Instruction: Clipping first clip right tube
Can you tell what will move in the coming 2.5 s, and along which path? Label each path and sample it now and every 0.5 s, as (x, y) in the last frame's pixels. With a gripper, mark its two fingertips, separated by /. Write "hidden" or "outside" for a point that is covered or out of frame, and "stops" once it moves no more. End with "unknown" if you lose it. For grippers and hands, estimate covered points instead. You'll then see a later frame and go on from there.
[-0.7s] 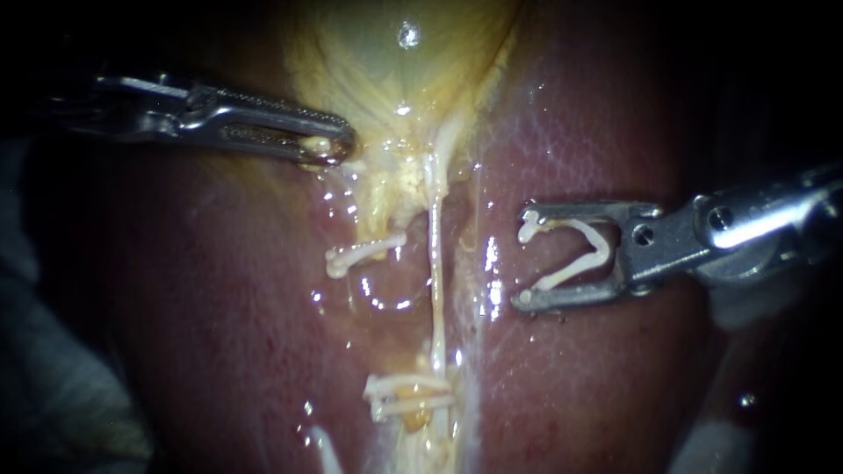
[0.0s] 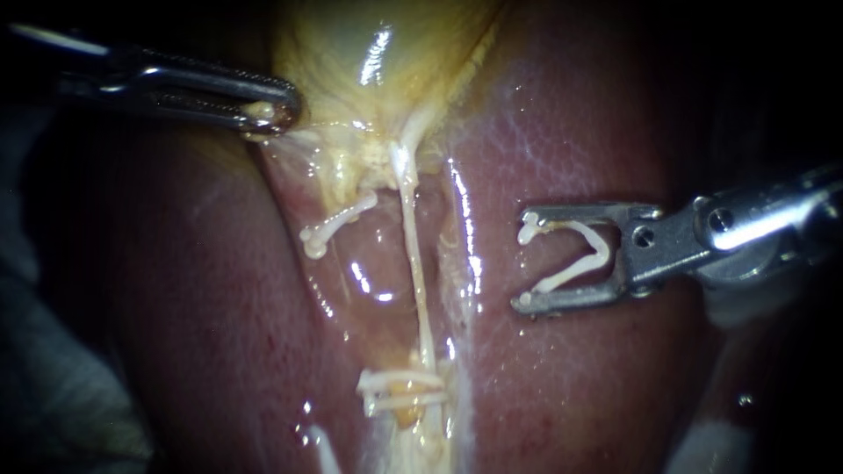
white surgical clip: (566, 255) (514, 298) (467, 303) (425, 315) (418, 346) (412, 354)
right gripper: (522, 215)/(515, 304) (473, 257)/(469, 342) (430, 269)/(422, 346) (389, 286)/(379, 357) (377, 320)/(370, 391) (366, 344)/(360, 388)

